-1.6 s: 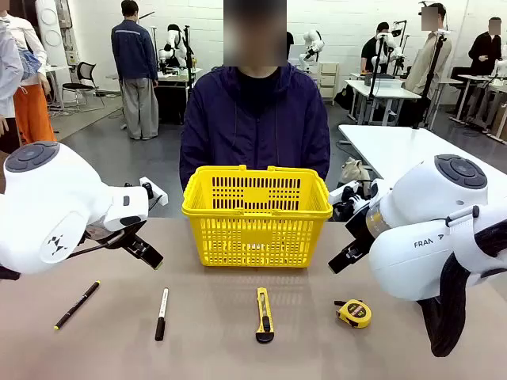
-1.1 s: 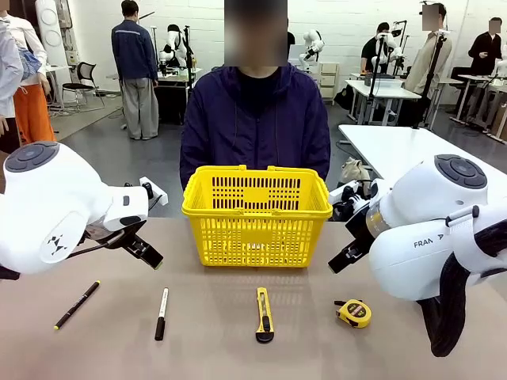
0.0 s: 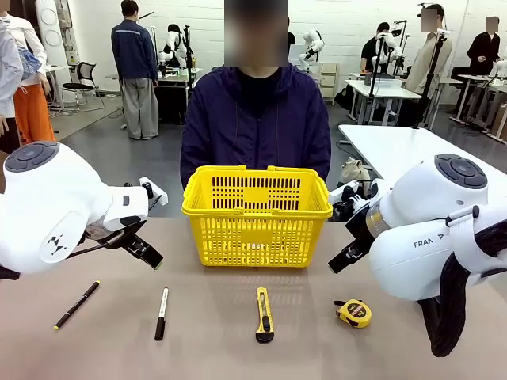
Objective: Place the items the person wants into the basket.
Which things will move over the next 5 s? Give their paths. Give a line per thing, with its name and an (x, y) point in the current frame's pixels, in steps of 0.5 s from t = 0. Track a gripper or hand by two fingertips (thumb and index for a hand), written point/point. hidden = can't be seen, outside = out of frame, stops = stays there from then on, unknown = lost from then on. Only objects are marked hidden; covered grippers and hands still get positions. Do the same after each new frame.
person's hand: outside outside outside outside outside outside outside outside outside (351, 117)/(364, 117) (349, 169)/(361, 178)
robot's left gripper: (157, 264)/(132, 246) (156, 264)/(131, 245) (133, 228)/(107, 208) (119, 190)/(90, 165) (114, 186)/(89, 170) outside outside outside stops
robot's right gripper: (358, 251)/(331, 269) (358, 248)/(332, 266) (410, 195)/(378, 219) (458, 167)/(418, 195) (459, 163)/(425, 183) outside outside outside stops

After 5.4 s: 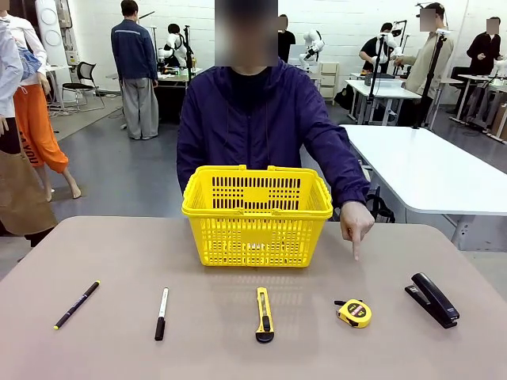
robot's right gripper: outside outside outside/(493, 188) (434, 235)/(385, 227) (417, 265)/(372, 256) (418, 262)/(372, 254) (405, 267)/(361, 262) (375, 279)/(338, 287) (367, 287)/(336, 301) (366, 291)/(338, 306) (363, 301)/(338, 318)

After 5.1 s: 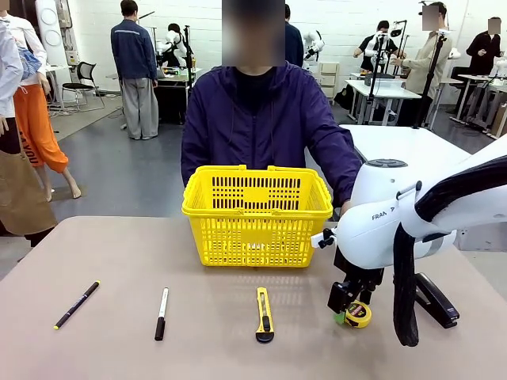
yellow tape measure: (354, 313) (355, 313) (359, 298) (369, 259) (366, 205) (363, 201) (351, 191) (306, 161) (279, 177) (275, 181) (275, 181)
person's hand: (344, 230)/(357, 250) (342, 218)/(356, 234) (345, 208)/(359, 215) outside outside outside outside outside outside outside outside
robot's right gripper: (363, 304)/(338, 320) (359, 310)/(343, 321) (358, 312)/(345, 321) (377, 274)/(350, 279) (382, 202)/(347, 203) (380, 200)/(346, 201) (373, 195)/(339, 196) (317, 163)/(291, 161) (290, 182)/(267, 180) (286, 188)/(263, 186) (286, 187)/(263, 186)

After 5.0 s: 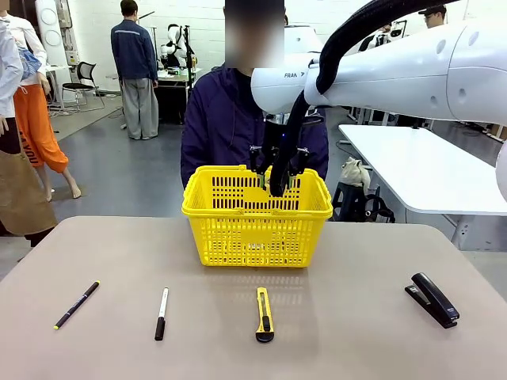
yellow tape measure: (275, 181) (275, 202) (272, 224) (266, 241) (256, 249) stops
robot's right gripper: (286, 187)/(263, 186) (285, 207)/(263, 207) (281, 224)/(259, 223) (286, 220)/(256, 220) (291, 203)/(259, 203) (350, 147)/(313, 143) (379, 189)/(345, 185) (378, 186)/(345, 183) (378, 186)/(345, 182) (378, 186)/(345, 182) (384, 187)/(354, 184)

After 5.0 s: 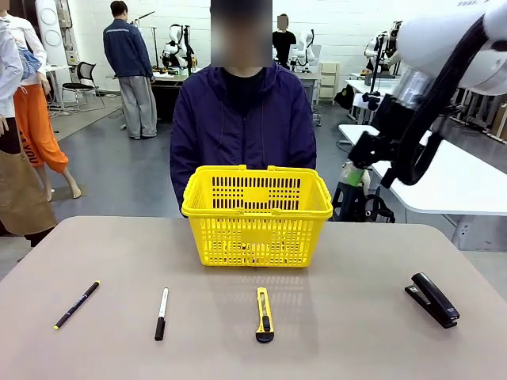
person's hand: outside outside outside outside outside (261, 136)/(260, 146) (258, 187)/(258, 211) (257, 207)/(258, 237) (257, 206)/(259, 235) stops
robot's left gripper: outside outside outside outside outside outside outside outside outside outside (168, 219)/(132, 214)
robot's right gripper: (384, 187)/(354, 184) (485, 169)/(490, 167) outside outside stops

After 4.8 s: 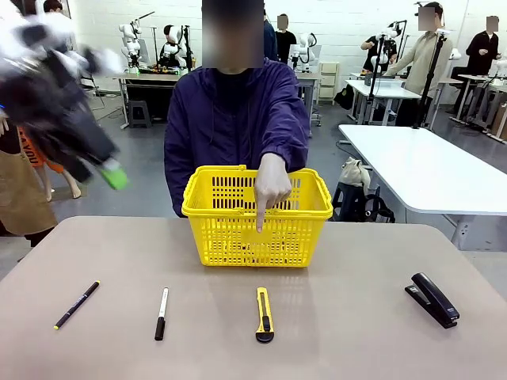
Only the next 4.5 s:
person's hand: (257, 203)/(259, 231) (258, 204)/(259, 233) (259, 204)/(259, 233) (261, 203)/(261, 232) (261, 203)/(261, 231) outside (292, 130)/(285, 125) outside outside outside
robot's left gripper: (113, 180)/(85, 178) (203, 255)/(158, 243) (200, 264)/(153, 253) (204, 267)/(157, 256) (238, 283)/(193, 269) (278, 293)/(235, 281) (281, 304)/(239, 298) (287, 308)/(245, 308) (287, 317)/(246, 319) (287, 322)/(249, 324)

